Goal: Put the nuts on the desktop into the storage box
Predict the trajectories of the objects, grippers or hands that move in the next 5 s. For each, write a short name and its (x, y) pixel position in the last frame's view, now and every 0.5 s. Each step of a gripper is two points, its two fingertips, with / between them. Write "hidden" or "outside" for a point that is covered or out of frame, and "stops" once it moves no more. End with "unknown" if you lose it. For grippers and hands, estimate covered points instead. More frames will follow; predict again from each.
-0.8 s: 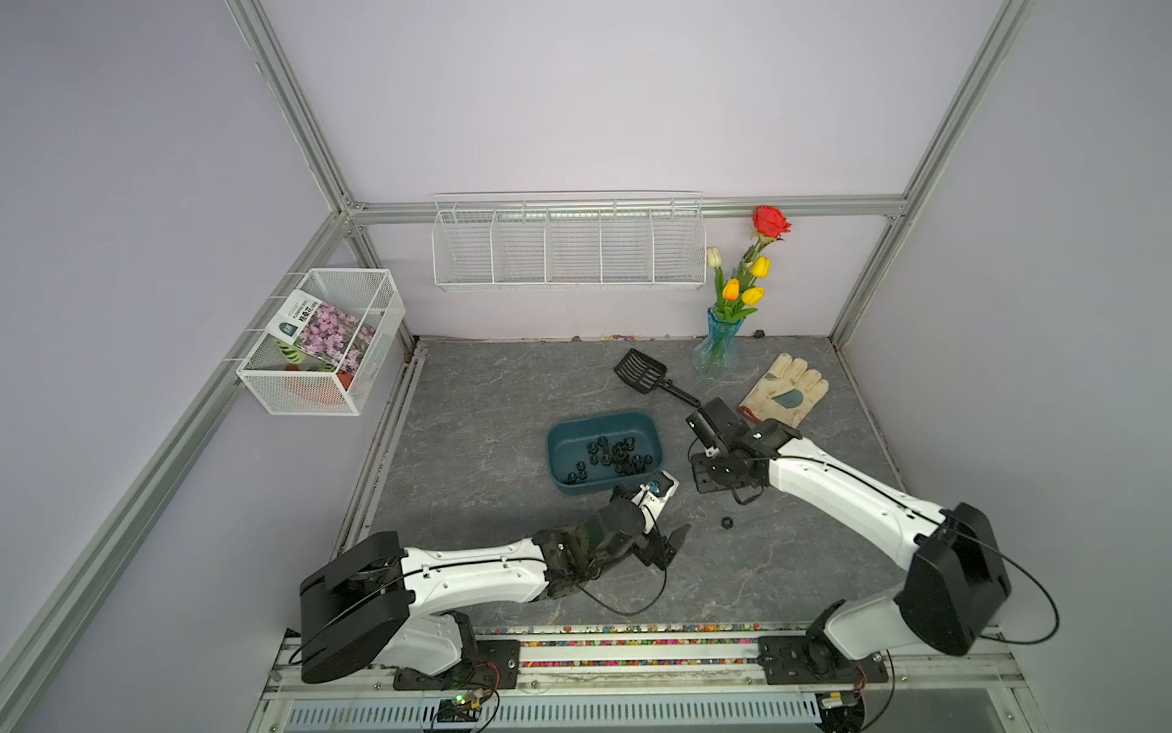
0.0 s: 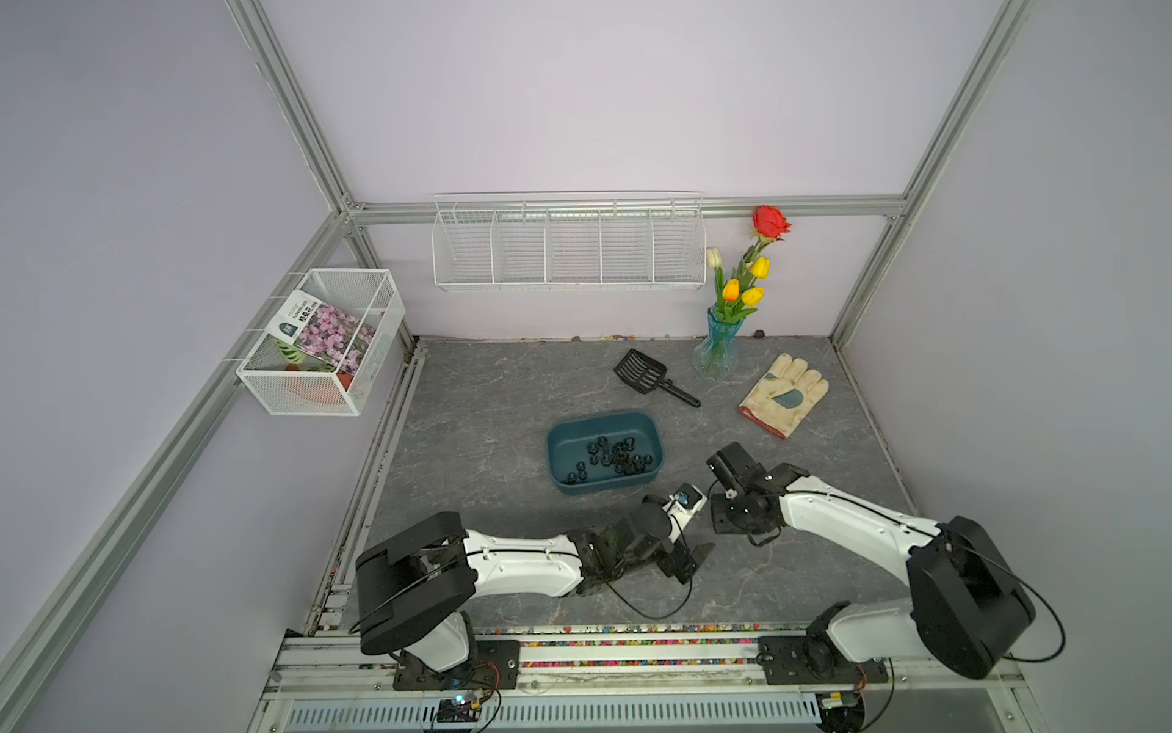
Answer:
robot's left gripper: (677, 509)/(712, 547) (679, 511)/(713, 549) (679, 511)/(713, 550) (668, 492)/(706, 528) (625, 464)/(665, 491) (585, 457)/(627, 476) (583, 460)/(625, 477) (583, 460)/(626, 477) (583, 459)/(626, 476) (557, 438)/(602, 449) (451, 415)/(498, 402)
robot's right gripper: (717, 521)/(738, 522) (719, 522)/(736, 523) (722, 521)/(733, 522) (709, 489)/(719, 489) (675, 453)/(685, 453) (635, 446)/(644, 444) (627, 456)/(636, 454) (624, 458)/(637, 456) (623, 459)/(640, 456) (634, 421)/(656, 416) (745, 430)/(779, 428)

